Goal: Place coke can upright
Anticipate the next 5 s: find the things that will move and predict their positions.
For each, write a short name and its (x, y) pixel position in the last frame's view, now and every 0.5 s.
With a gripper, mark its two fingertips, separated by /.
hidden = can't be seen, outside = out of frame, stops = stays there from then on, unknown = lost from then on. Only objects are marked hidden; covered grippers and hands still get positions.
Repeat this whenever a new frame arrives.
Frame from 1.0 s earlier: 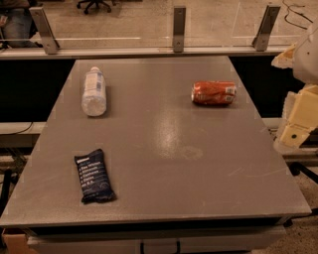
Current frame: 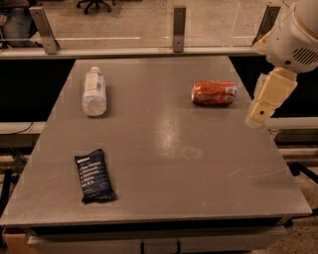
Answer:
red coke can: (214, 93) (214, 93) (214, 93) (214, 93) (214, 92) (215, 90) (217, 84) (217, 72) (216, 64) (216, 69) (216, 73)
robot gripper: (252, 125)/(253, 49) (226, 110)/(234, 47) (212, 108)/(219, 56) (203, 107)/(209, 66) (201, 105)/(205, 75) (200, 101)/(204, 78) (202, 93)/(205, 70) (200, 79)/(207, 55) (200, 67)/(208, 45) (202, 70)/(209, 49) (205, 72)/(210, 53)

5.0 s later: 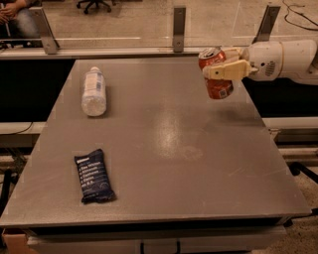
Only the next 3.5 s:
red coke can: (216, 73) (214, 79) (211, 85) (211, 92) (212, 96) (217, 98) stops
robot gripper: (205, 72)/(210, 53) (204, 78)/(209, 59) (202, 85)/(207, 67) (203, 91)/(207, 73) (204, 96)/(208, 77) (216, 112)/(211, 74) (229, 114)/(221, 70) (236, 111)/(227, 67)

